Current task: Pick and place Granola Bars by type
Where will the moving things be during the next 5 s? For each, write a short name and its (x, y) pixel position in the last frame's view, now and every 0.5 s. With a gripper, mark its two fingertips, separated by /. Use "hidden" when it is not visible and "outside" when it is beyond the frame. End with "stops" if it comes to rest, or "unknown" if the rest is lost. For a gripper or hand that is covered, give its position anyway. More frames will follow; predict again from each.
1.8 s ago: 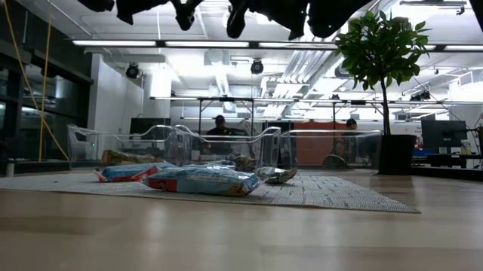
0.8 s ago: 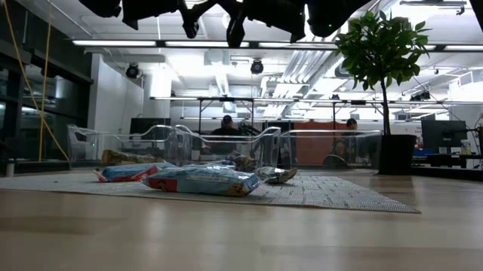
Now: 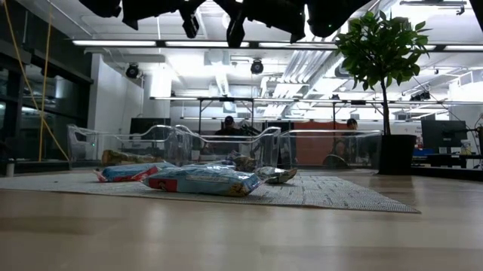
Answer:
robot's left gripper: outside outside (219, 13)/(218, 5) (194, 73)/(196, 69) (162, 102)/(166, 101) (172, 84)/(172, 79) (167, 31)/(162, 23) (156, 12)/(151, 3) (148, 0)/outside (150, 6)/outside (152, 12)/(147, 3)
robot's right gripper: outside outside outside/(204, 6) (209, 15)/(207, 33) (207, 20)/(206, 37) (227, 67)/(230, 84) (256, 121)/(266, 128) (254, 151)/(270, 156) (257, 173)/(276, 177) (261, 186)/(277, 188) (253, 162)/(262, 166)

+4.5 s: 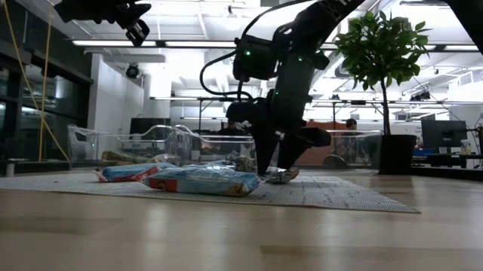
blue snack bar: (211, 171) (208, 172) (204, 172) (204, 172) (204, 172) (204, 172) (204, 172) (204, 172) (203, 172) (199, 173) (199, 173)
blue snack bar: (202, 182) (198, 182) (193, 182) (193, 182) (193, 182) (193, 182) (193, 182) (193, 182) (193, 182) (188, 182) (187, 182)
grey woven placemat: (211, 188) (208, 189) (205, 189) (205, 189) (205, 189) (205, 189) (205, 189) (205, 189) (204, 189) (200, 189) (200, 189)
robot's left gripper: (150, 6)/outside (152, 12)/(147, 3) (153, 14)/(148, 6) stops
robot's right gripper: (261, 186)/(277, 188) (253, 162)/(262, 166) (248, 151)/(257, 155) (255, 154)/(270, 161) (247, 151)/(262, 159) (240, 114)/(253, 120) (253, 162)/(266, 164) (250, 177)/(264, 177) (251, 186)/(264, 185) (253, 176)/(261, 177) (243, 146)/(251, 149)

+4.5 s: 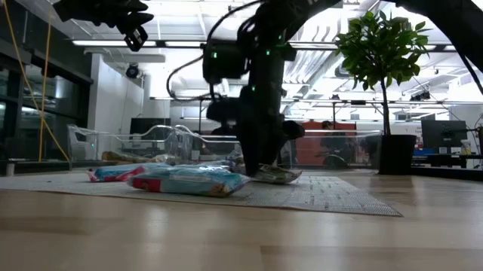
green and silver granola bar: (274, 174) (274, 173) (274, 172) (275, 171) (275, 169) (262, 144) (230, 94) (197, 41) (193, 22) (194, 21) (197, 22)
robot's left gripper: (153, 17)/(148, 9) (153, 17)/(148, 9) (153, 17)/(148, 9) (153, 17)/(148, 9) (153, 18)/(148, 9) (153, 18)/(148, 9) (153, 17)/(148, 8) outside outside (187, 21)/(183, 11) (186, 20)/outside
robot's right gripper: (253, 176)/(261, 177) (243, 146)/(251, 149) (239, 157)/(250, 161) (247, 178)/(264, 183) (254, 181)/(260, 183) (249, 163)/(252, 164) (211, 86)/(214, 89) (189, 35)/(191, 38) (186, 13)/(187, 17) (185, 3)/(186, 7) (188, 11)/(189, 15)

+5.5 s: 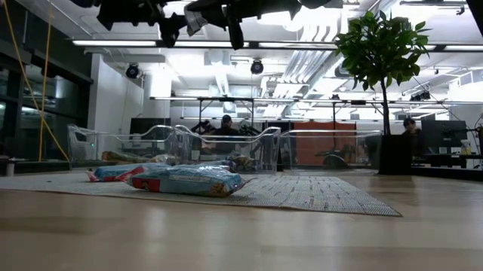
green and silver granola bar: (196, 20) (196, 20) (195, 21) (195, 22) (194, 23) (194, 23) (192, 30) (188, 61) (162, 92) (144, 126) (142, 150)
robot's left gripper: (196, 18)/outside (207, 19)/outside (209, 17)/outside (206, 10)/(203, 1) (206, 8)/(204, 4) (206, 8)/(204, 4) (206, 10)/(205, 7) (208, 43)/(208, 41) (176, 87)/(177, 87) (151, 116)/(152, 117) (155, 120)/(164, 121)
robot's right gripper: (188, 9)/(189, 13) (188, 9)/(189, 13) (188, 10)/(189, 14) (188, 10)/(189, 14) (188, 11)/(189, 15) (188, 10)/(189, 16) (187, 6)/(189, 18) (194, 28)/(198, 45) (198, 39)/(203, 54) (199, 40)/(204, 55) (202, 45)/(207, 60)

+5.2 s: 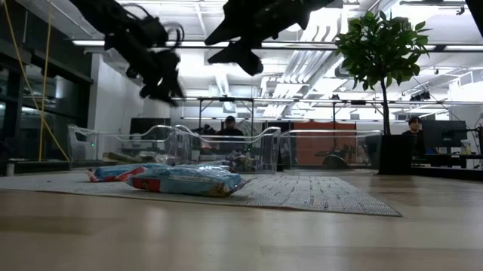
blue snack bar: (198, 173) (198, 173) (198, 173) (198, 173) (198, 173) (199, 173) (201, 174) (205, 173) (197, 156) (190, 114) (243, 101)
robot's left gripper: (178, 107)/(186, 101) (180, 64)/(183, 51) (176, 46)/(178, 31) (156, 30)/(157, 14) (152, 33)/(152, 16) stops
robot's right gripper: (205, 44)/(208, 59) (228, 68)/(224, 76) (234, 98)/(228, 104) (227, 113)/(216, 122) (209, 143)/(193, 145) (207, 170)/(190, 166) (205, 181)/(195, 177) (205, 181)/(201, 180) (199, 162)/(197, 162) (185, 117)/(185, 117) (236, 93)/(238, 93)

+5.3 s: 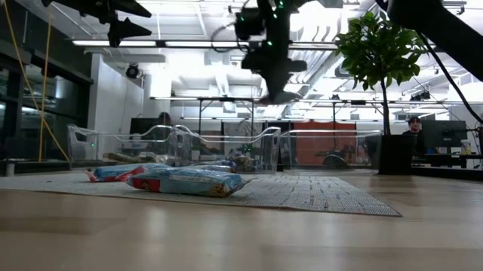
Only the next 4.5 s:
blue snack bar: (278, 98) (306, 112) (321, 141) (323, 163) stops
robot's right gripper: (273, 100)/(275, 100) (302, 113)/(303, 113) (318, 138)/(320, 138) (312, 131)/(318, 132) (239, 46)/(240, 59) (215, 95)/(205, 93) (207, 135)/(198, 133) (210, 156)/(200, 154) (211, 172)/(204, 169) (216, 179)/(212, 177)

